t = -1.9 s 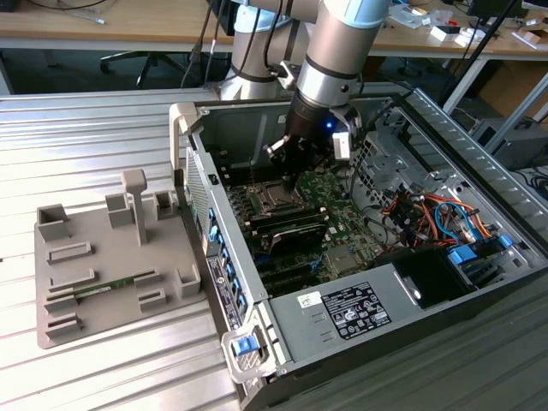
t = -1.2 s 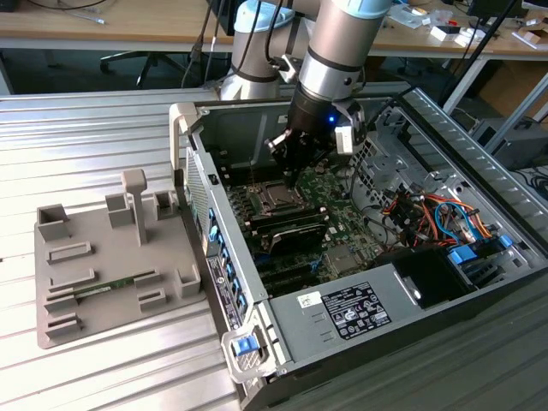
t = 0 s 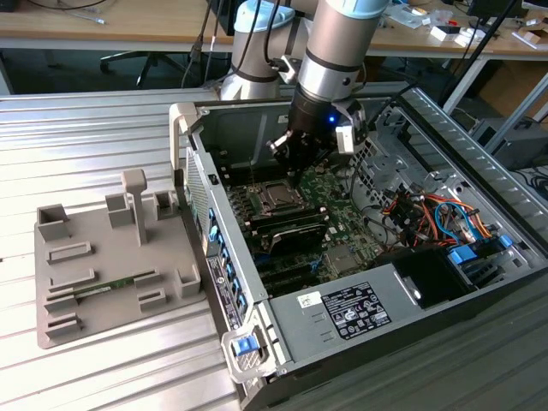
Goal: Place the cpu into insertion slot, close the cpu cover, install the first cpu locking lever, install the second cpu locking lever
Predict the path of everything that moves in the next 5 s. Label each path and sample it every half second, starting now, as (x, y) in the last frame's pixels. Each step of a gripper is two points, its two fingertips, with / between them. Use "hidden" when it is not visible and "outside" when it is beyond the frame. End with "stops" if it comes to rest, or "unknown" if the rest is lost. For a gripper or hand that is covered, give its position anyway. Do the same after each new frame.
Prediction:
gripper: (293, 183)/(293, 183) (289, 184)/(289, 184) (283, 184)/(283, 184) (282, 181)/(281, 181) (280, 179)/(279, 179) (272, 178)/(272, 178) (263, 179)/(263, 179) (253, 179)/(253, 179) (248, 176)/(248, 176) (243, 170)/(243, 170) (241, 165)/(241, 165)

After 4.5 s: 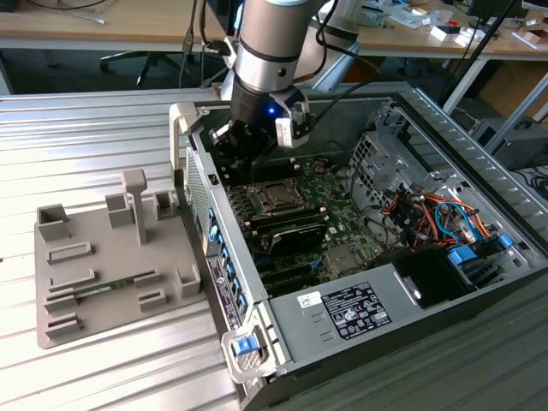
metal CPU locking lever: (253, 174) (256, 174) (259, 174) (263, 174) (269, 174) (271, 175) (271, 175) (271, 175) (272, 177) stops
gripper: (243, 170)/(243, 170) (241, 165)/(241, 165) (244, 162)/(244, 162) (255, 161)/(255, 161) (261, 161)/(261, 161) (261, 166)/(260, 166) (262, 171)/(262, 171) (264, 174)/(264, 174) (269, 176)/(269, 176) (271, 177)/(271, 177) (274, 178)/(274, 178)

